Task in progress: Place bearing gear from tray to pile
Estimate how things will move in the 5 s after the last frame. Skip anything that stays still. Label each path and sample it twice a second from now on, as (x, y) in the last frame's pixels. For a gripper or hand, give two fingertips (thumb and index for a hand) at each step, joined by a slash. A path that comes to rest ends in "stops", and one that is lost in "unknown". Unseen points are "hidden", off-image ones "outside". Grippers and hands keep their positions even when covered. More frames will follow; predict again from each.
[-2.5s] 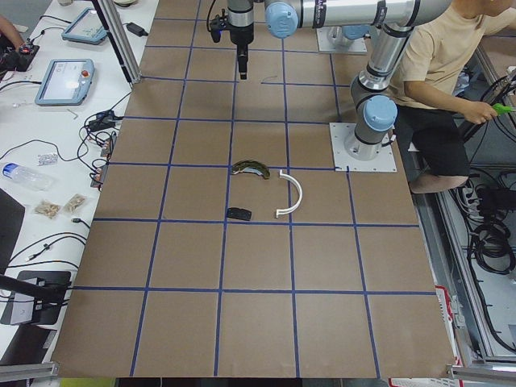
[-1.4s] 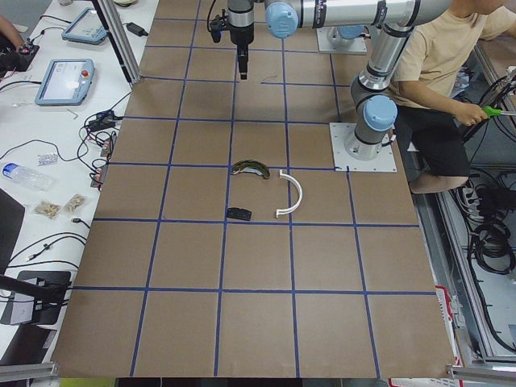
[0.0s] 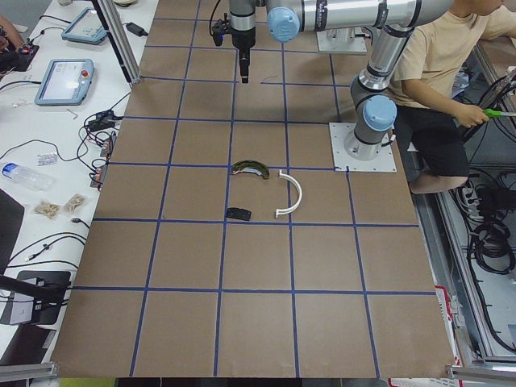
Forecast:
robot's right gripper: outside outside outside outside outside outside outside (225, 31)/(226, 28) (237, 73)/(238, 70) (240, 86)/(242, 81) (220, 53)/(221, 43)

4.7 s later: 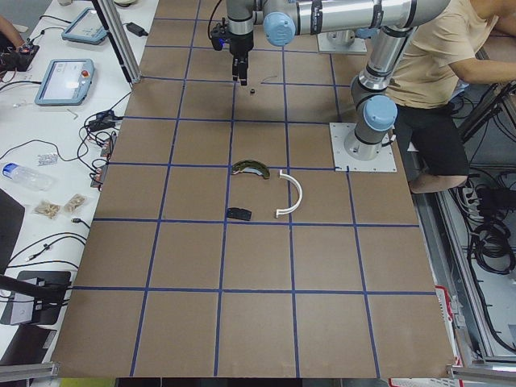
small black bearing gear: (252, 91) (252, 91) (252, 91) (252, 91) (252, 91) (252, 91) (249, 90) (242, 89) (235, 88) (226, 103) (222, 135)
robot's left gripper: (244, 86)/(245, 71) (241, 88)/(242, 72) (243, 88)/(246, 74) (248, 92)/(251, 78) (249, 94)/(251, 80) (248, 96)/(250, 85) (249, 96)/(251, 89) (249, 95)/(250, 90) (241, 90)/(242, 87) (220, 98)/(221, 95) (220, 143)/(221, 139)
robot's right gripper: (233, 79)/(235, 73) (217, 35)/(218, 25) outside outside outside outside outside outside outside outside (233, 2)/outside

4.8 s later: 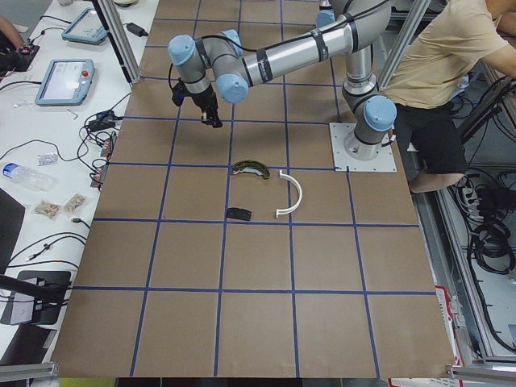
small black bearing gear: (218, 125) (229, 153) (238, 179) (245, 181) stops
small black bearing gear: hidden hidden (240, 62) (255, 82) (256, 85) stops
hand (holding green-handled tool) on the left: outside outside outside outside outside outside outside (492, 91)/(489, 98) (499, 90)/(496, 98) (506, 89)/(503, 98) (511, 89)/(508, 97)
robot's left gripper: (217, 127)/(218, 123) (228, 164)/(229, 159) (237, 181)/(237, 176) (243, 183)/(243, 178) (244, 184)/(244, 180) (244, 186)/(244, 176) (231, 172)/(232, 153) (219, 116)/(223, 99) (233, 85)/(237, 71) (246, 86)/(250, 72) (254, 93)/(258, 80)
robot's right gripper: outside (228, 27)/(229, 24) (239, 64)/(239, 61) (254, 83)/(255, 79) (245, 78)/(247, 69) (226, 32)/(229, 22) outside outside outside outside outside

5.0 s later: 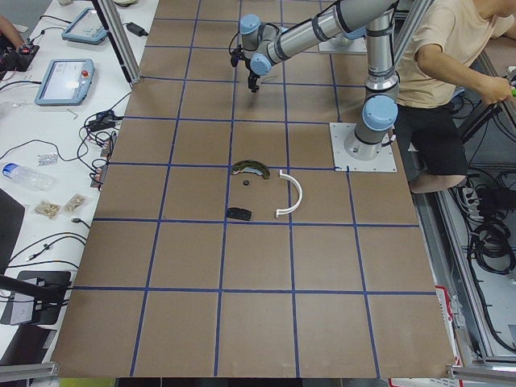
small black bearing gear: (257, 87) (257, 87) (257, 87) (257, 87) (254, 87) (247, 87) (239, 87) (223, 119) (227, 146) (235, 171) (241, 188)
hand (holding green-handled tool) on the left: (511, 89)/(508, 97) (510, 90)/(506, 99) (509, 92)/(504, 101) (503, 95)/(499, 104) (497, 97)/(493, 106) (495, 96)/(491, 105) (493, 95)/(489, 104) outside outside outside outside
robot's left gripper: (254, 93)/(258, 79) (256, 93)/(258, 83) (256, 93)/(259, 84) (256, 93)/(259, 85) (257, 94)/(259, 86) (256, 90)/(257, 86) (239, 90)/(241, 86) (222, 119)/(223, 115) (230, 168)/(230, 163) (237, 186)/(238, 181) (243, 190)/(243, 185)

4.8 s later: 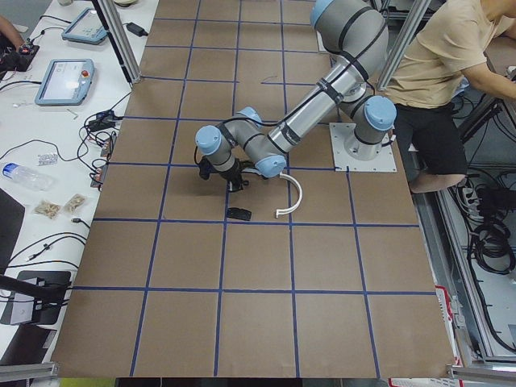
hand (holding green-handled tool) on the left: outside outside outside outside outside (498, 94)/(495, 102) (468, 101)/(464, 109) (429, 110)/(423, 119) (426, 109)/(420, 118) (429, 106)/(423, 116) (431, 104)/(425, 114)
hand (with wristwatch) on the right: outside outside outside outside outside outside outside (430, 49)/(426, 60) (427, 85)/(422, 94) (429, 117)/(425, 124) (459, 107)/(460, 113)
robot's left gripper: (241, 189)/(242, 184) (245, 191)/(245, 186) (246, 191)/(246, 186) (245, 191)/(246, 186) (244, 193)/(245, 182) (227, 173)/(231, 155) (210, 121)/(214, 102) (214, 84)/(218, 66) (227, 76)/(232, 59) (243, 79)/(247, 63) (247, 78)/(250, 62)

